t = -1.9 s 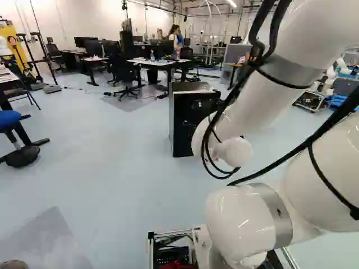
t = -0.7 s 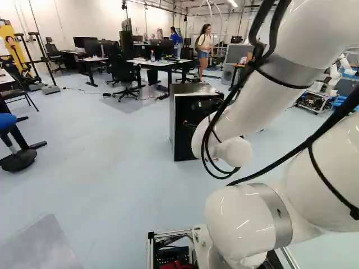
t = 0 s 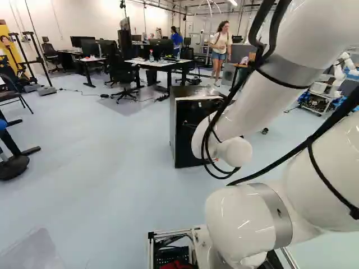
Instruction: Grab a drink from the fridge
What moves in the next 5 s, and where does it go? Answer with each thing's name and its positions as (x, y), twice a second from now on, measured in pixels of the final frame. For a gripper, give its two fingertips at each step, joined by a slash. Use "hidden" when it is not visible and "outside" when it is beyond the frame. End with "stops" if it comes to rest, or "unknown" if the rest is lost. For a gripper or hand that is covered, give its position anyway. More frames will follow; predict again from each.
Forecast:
black mini fridge door: (199, 132) (200, 135) (201, 137) (202, 138) (202, 139) (203, 140) (205, 142) stops
robot's right gripper: (185, 123)/(210, 121) (185, 123)/(210, 121) (185, 123)/(210, 121) (185, 123)/(210, 121) (185, 123)/(210, 121) (185, 123)/(210, 121) (185, 123)/(210, 121) (185, 123)/(210, 121) (184, 122)/(208, 121) (181, 120)/(206, 120) (179, 115)/(204, 117)

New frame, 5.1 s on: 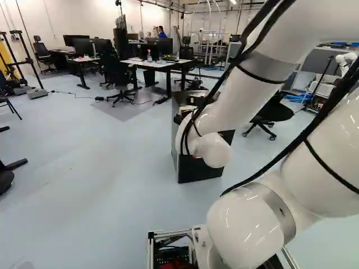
robot's right gripper: (179, 115)/(204, 117) (179, 118)/(204, 122) (178, 119)/(202, 123) (177, 119)/(200, 123) (176, 121)/(198, 126) (174, 118)/(195, 124) stops

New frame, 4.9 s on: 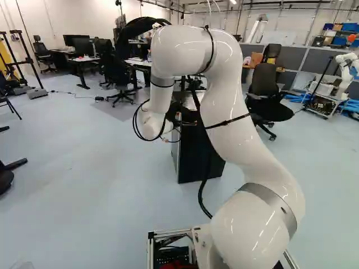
robot's right gripper: (179, 114)/(196, 122) (180, 114)/(196, 123) (181, 115)/(197, 124) (183, 117)/(199, 126) (183, 119)/(201, 129) (180, 120)/(197, 129) (178, 118)/(194, 128) (178, 115)/(192, 126) (179, 114)/(193, 125) (182, 114)/(196, 125) (185, 116)/(200, 127)

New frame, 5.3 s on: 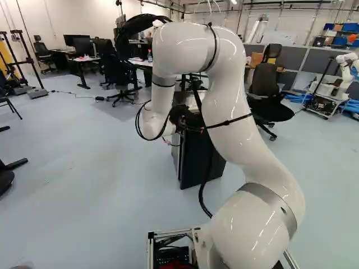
black mini fridge door: (208, 147) (209, 150) (211, 152) (212, 154) (212, 154) (211, 153) (210, 152) (210, 152) (213, 154) (220, 157) (227, 161)
robot's right gripper: (188, 118)/(203, 129) (191, 122)/(207, 132) (193, 127)/(212, 136) (193, 132)/(214, 141) (189, 131)/(210, 139) (187, 125)/(206, 134) (188, 121)/(206, 131) (193, 122)/(211, 132) (200, 124)/(218, 135) (211, 131)/(230, 143) (224, 137)/(244, 152)

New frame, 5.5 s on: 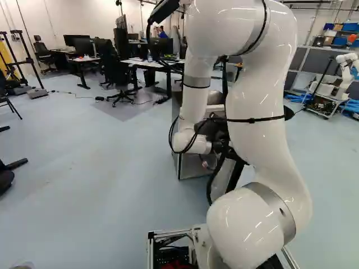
black mini fridge door: (234, 164) (243, 166) (249, 165) (256, 163) (260, 161) stops
robot's right gripper: (240, 141)/(259, 158) (252, 140)/(267, 159) (263, 138)/(274, 158) (274, 137)/(281, 157) (284, 136)/(288, 156) (286, 137)/(290, 157) (277, 132)/(291, 151) (266, 128)/(287, 144) (249, 125)/(273, 137) (230, 126)/(254, 134) (215, 130)/(238, 134)

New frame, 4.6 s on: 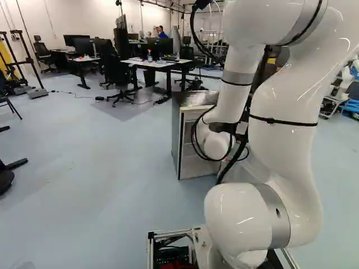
robot's right gripper: (227, 127)/(251, 134) (212, 130)/(235, 134) (203, 131)/(223, 132) (195, 133)/(214, 132) (193, 136)/(209, 133) (193, 138)/(209, 135) (193, 139)/(208, 136) (192, 140)/(207, 137) (191, 138)/(206, 135) stops

